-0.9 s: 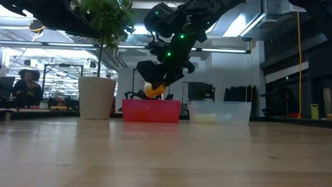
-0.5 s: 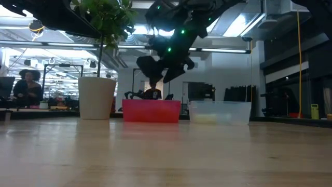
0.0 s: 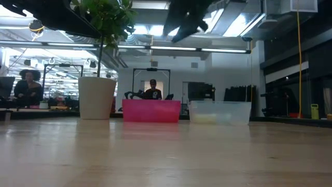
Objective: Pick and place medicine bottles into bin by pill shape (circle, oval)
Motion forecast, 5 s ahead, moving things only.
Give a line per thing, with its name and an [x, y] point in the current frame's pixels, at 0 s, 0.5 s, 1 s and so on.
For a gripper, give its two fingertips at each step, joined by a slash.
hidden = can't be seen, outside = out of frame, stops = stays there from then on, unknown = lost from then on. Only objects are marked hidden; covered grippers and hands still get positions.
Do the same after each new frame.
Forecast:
robot's left gripper: [99, 36]/[95, 34] [100, 35]/[96, 34] [100, 35]/[96, 35] [100, 35]/[96, 35] [100, 35]/[96, 35] [100, 36]/[96, 35] [98, 30]/[95, 28] [86, 28]/[82, 25] [84, 37]/[82, 33] [85, 50]/[83, 46] [84, 50]/[82, 47]
robot's right gripper: [161, 40]/[172, 45] outside/[191, 6] [238, 0]/[235, 19] [266, 17]/[255, 35] [269, 27]/[260, 42] [267, 37]/[259, 50] [267, 38]/[259, 50] [265, 39]/[259, 51] stops

